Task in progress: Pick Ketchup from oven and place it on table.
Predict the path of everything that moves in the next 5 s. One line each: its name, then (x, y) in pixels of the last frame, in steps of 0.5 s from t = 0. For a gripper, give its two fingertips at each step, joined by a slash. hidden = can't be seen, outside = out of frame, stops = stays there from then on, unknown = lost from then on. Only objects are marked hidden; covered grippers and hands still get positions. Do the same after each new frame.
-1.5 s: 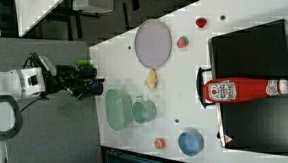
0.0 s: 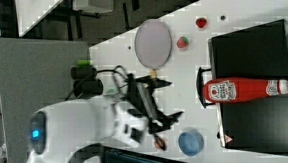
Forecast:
red plush ketchup bottle: (244, 90) (242, 94) (240, 98) (240, 96) (240, 92) (181, 77) (139, 71) (126, 77) (137, 85) (163, 93) (178, 98)
robot gripper: (172, 83)/(184, 112) (193, 84)/(202, 111) (214, 85)/(220, 110) (219, 83)/(225, 107) (219, 79)/(226, 104) (167, 66)/(177, 90) (132, 62)/(143, 83) (121, 72)/(132, 85) (133, 80)/(143, 92) (158, 88)/(167, 101) (156, 85)/(166, 99)

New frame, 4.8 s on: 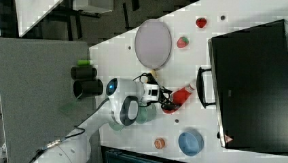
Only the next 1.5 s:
robot gripper: (172, 92)/(181, 106) (133, 74)/(144, 89) (94, 59)/(109, 75) (77, 69)/(90, 87)

